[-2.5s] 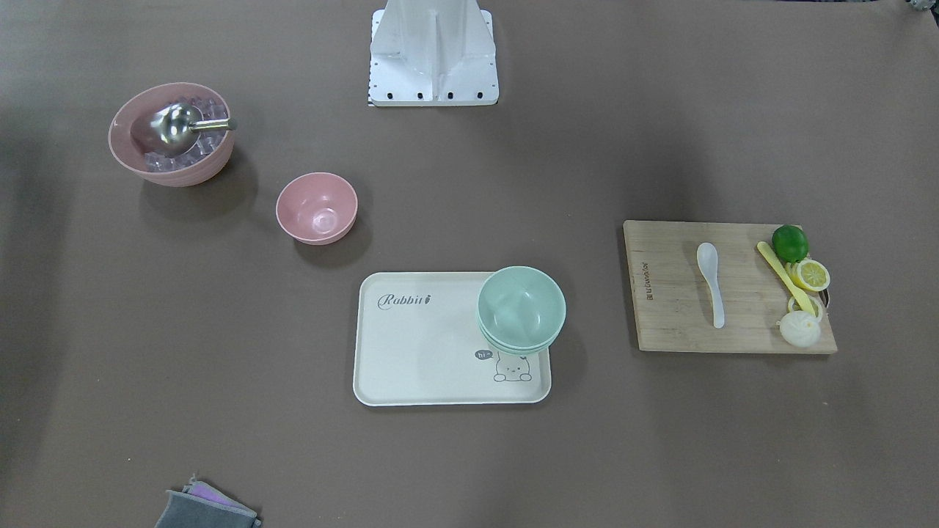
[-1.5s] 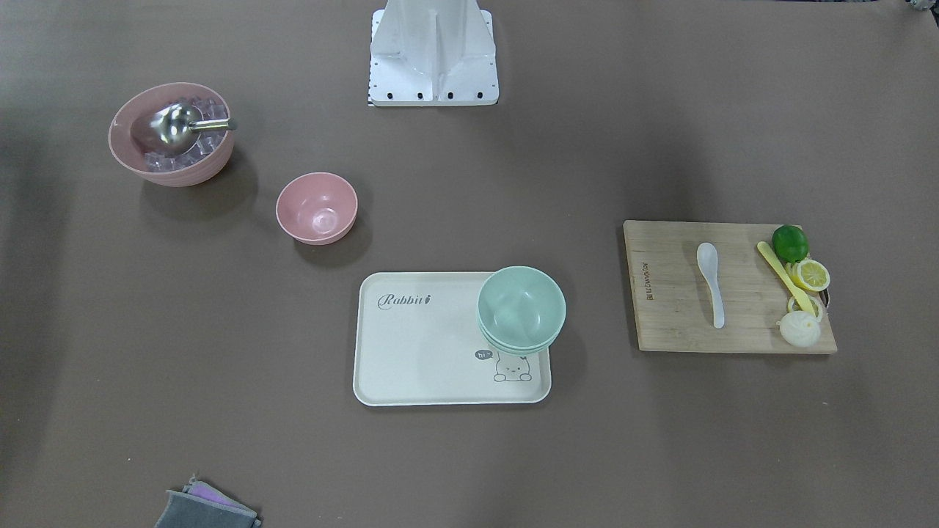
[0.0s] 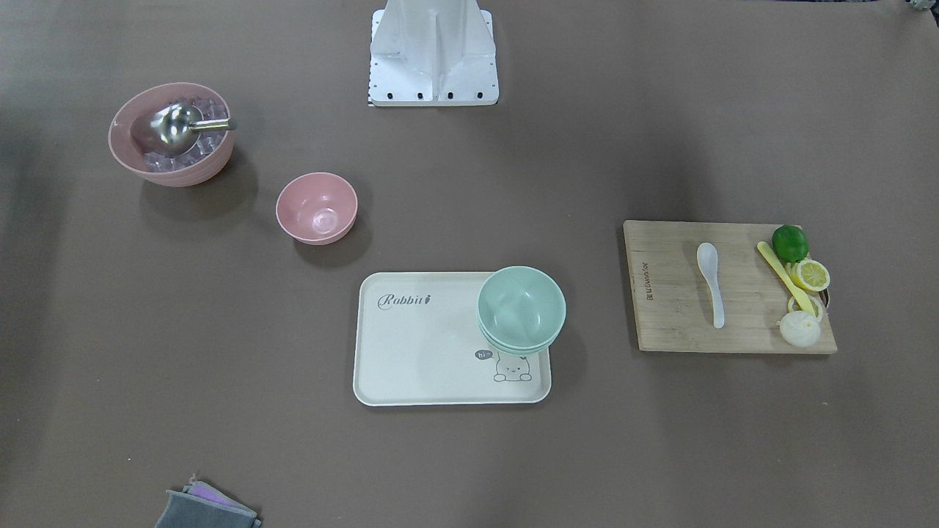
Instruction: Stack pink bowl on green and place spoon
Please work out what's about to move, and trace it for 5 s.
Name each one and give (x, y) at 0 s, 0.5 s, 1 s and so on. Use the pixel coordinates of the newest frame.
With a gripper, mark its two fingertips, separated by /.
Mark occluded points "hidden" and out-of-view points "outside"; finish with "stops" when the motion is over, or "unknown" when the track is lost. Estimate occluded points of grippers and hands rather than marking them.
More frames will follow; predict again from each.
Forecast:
robot's left gripper: outside outside outside outside outside outside/(923, 259) outside/(898, 266) (918, 297)/(858, 271) (906, 300)/(847, 274) (902, 302)/(843, 276) (899, 304)/(840, 279)
robot's right gripper: outside outside outside outside outside outside (141, 271)/(88, 289) (253, 257)/(203, 282) (297, 238)/(251, 263) (312, 228)/(271, 251) (311, 230)/(288, 243)

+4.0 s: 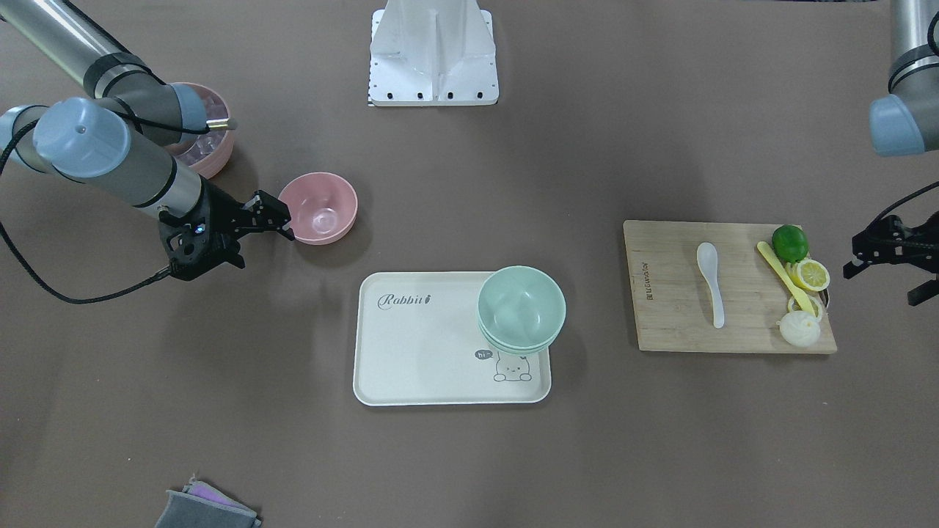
small pink bowl: (317, 208) (318, 208) (318, 208) (322, 209) (329, 209) (337, 210) (349, 215) (358, 219) (361, 219) (368, 221) (378, 226)
robot's left gripper: (907, 300)/(847, 274) (903, 302)/(843, 276) (899, 304)/(840, 279) (899, 305)/(839, 279) (889, 306)/(830, 282) (782, 299)/(729, 287) (759, 300)/(710, 296) (747, 299)/(703, 296) (735, 298)/(703, 295) (726, 295)/(699, 293) (716, 293)/(707, 292)
robot's right gripper: (295, 239)/(250, 264) (311, 228)/(270, 252) (311, 230)/(288, 243) (297, 235)/(295, 236) (300, 231)/(299, 232) (307, 226)/(305, 227) (320, 231)/(318, 232) (324, 233)/(322, 233) stops

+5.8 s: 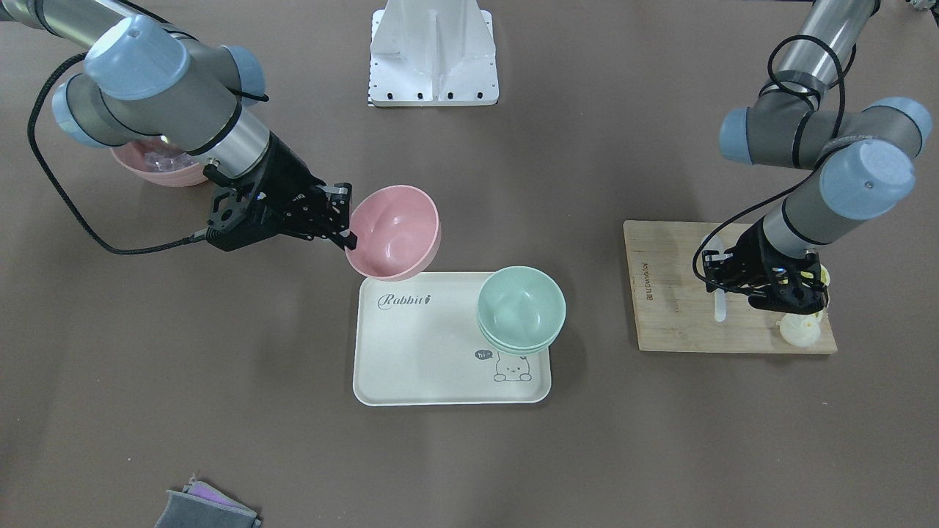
small pink bowl: (393, 233) (441, 254) (490, 275) (516, 291) (524, 295) (525, 295) (526, 296) (524, 300) stops
white spoon: (717, 276) (718, 276) (719, 276) (720, 276) (720, 276) (720, 276) (720, 276) (720, 276) (718, 276) (684, 275) (650, 274)
robot's left gripper: (719, 287)/(710, 286) (721, 288)/(712, 286) (722, 288)/(713, 287) (722, 289)/(713, 287) (723, 289)/(714, 288) (723, 289)/(715, 288) (723, 289)/(715, 288) (723, 289)/(714, 288) (723, 289)/(715, 288) (710, 293)/(701, 291) (659, 291)/(649, 290)
robot's right gripper: (354, 248)/(352, 248) (414, 267)/(412, 267) (452, 282)/(450, 282) (480, 299)/(478, 299) (489, 303)/(487, 303) (490, 301)/(488, 301) (488, 301)/(486, 301) (487, 302)/(485, 302) (490, 302)/(479, 303) (504, 294)/(457, 301) (484, 296)/(434, 304)

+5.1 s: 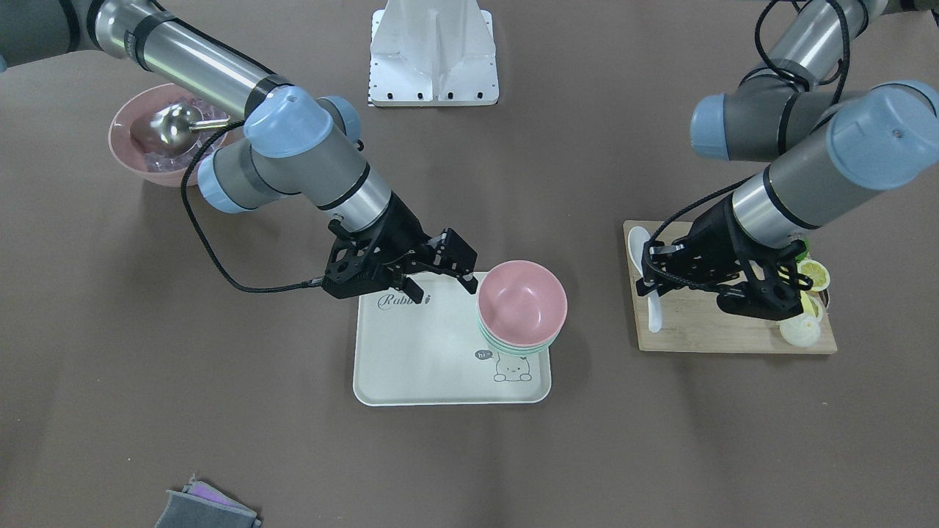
white spoon: (646, 274) (584, 287) (528, 299) (525, 315) (522, 329) stops
robot's left gripper: (650, 291)/(641, 290) (583, 300)/(573, 296) (525, 312)/(516, 308) (533, 314)/(500, 300) (564, 312)/(509, 289) (726, 325)/(661, 305) (901, 302)/(834, 289) outside/(929, 265) outside outside outside
robot's right gripper: (477, 296)/(427, 304) (419, 295)/(371, 303) (381, 302)/(334, 309) (378, 302)/(331, 310) (356, 311)/(309, 316) (237, 303)/(175, 304) (65, 270)/outside outside outside outside outside

